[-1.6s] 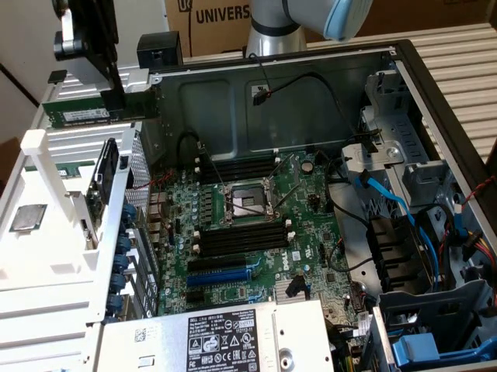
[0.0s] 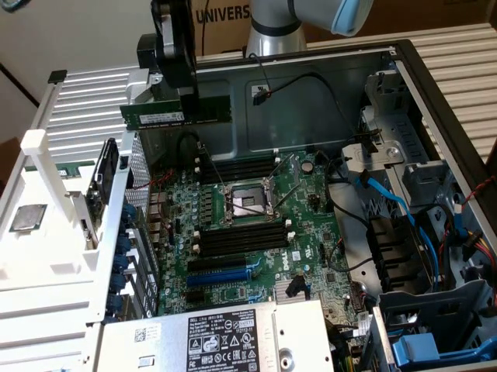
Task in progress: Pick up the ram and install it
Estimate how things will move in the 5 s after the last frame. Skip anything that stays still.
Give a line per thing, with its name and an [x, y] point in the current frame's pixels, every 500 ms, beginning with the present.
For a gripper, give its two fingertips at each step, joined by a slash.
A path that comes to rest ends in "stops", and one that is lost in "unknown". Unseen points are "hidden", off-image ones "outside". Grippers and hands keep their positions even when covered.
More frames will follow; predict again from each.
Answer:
green RAM stick: [177, 112] [189, 118] [202, 124] [214, 130] [220, 136] [224, 142] [228, 148] [231, 153] stops
black robot gripper: [190, 114]/[190, 109] [203, 120]/[203, 115] [216, 125]/[216, 120] [228, 131]/[228, 126] [234, 137]/[234, 132] [237, 143]/[237, 138] [241, 149]/[241, 144] [244, 153]/[244, 149] stops

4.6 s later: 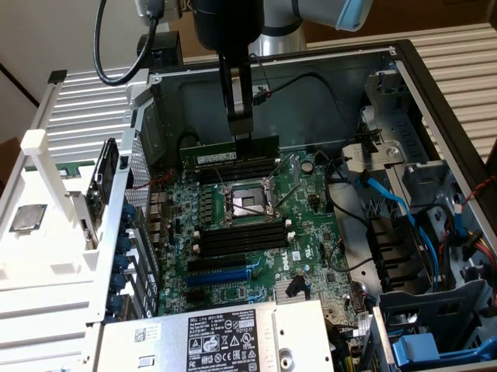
green RAM stick: [231, 153] [231, 152] [231, 151] [231, 150] [231, 150] [231, 151] [231, 152] [233, 157] [234, 164] [236, 174] [238, 184]
black robot gripper: [244, 153]/[244, 149] [244, 153]/[244, 148] [245, 152]/[245, 147] [245, 151]/[245, 146] [245, 151]/[245, 146] [245, 152]/[245, 147] [245, 153]/[245, 148] [247, 158]/[247, 153] [248, 164]/[248, 160] [250, 174]/[250, 169] [252, 183]/[252, 178]

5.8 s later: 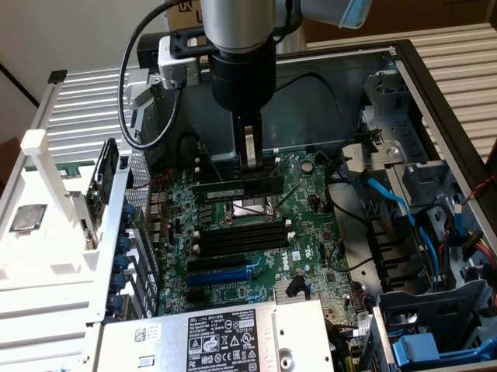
green RAM stick: [238, 190] [239, 193] [239, 196] [240, 199] [240, 201] [240, 203] [241, 206] stops
black robot gripper: [252, 190]/[252, 185] [253, 192]/[253, 188] [253, 195]/[253, 190] [254, 198]/[254, 194] [254, 200]/[254, 196] [255, 203]/[255, 198] [256, 205]/[256, 201] stops

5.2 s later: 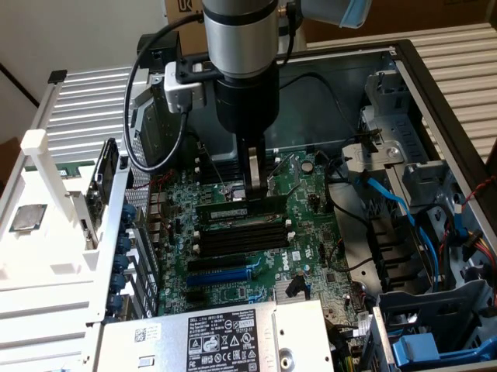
green RAM stick: [241, 209] [242, 211] [243, 214] [243, 215] [243, 216] [243, 216] [244, 217] [244, 218] [244, 221] [243, 224] [243, 225]
black robot gripper: [256, 209]/[256, 205] [257, 211]/[257, 207] [257, 214]/[257, 209] [258, 215]/[258, 211] [258, 216]/[258, 211] [258, 217]/[258, 212] [258, 217]/[258, 213] [259, 219]/[259, 214] [259, 222]/[259, 217] stops

